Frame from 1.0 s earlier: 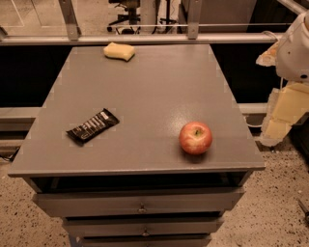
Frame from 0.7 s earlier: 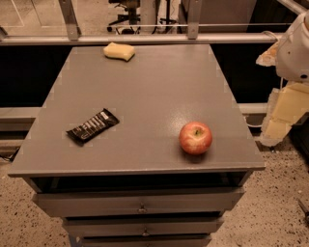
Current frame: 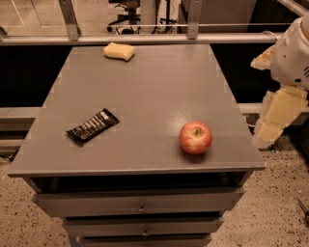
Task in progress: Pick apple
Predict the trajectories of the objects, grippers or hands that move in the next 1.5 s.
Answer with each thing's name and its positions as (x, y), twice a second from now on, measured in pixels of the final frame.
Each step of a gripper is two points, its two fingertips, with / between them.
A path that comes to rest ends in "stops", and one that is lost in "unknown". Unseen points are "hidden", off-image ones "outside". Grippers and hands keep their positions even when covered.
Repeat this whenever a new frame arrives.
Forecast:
red apple: (196, 138) (196, 138) (196, 138) (189, 141)
robot gripper: (260, 145)/(252, 65) (226, 159)/(228, 86) (195, 175)/(204, 107) (182, 163)/(192, 122)

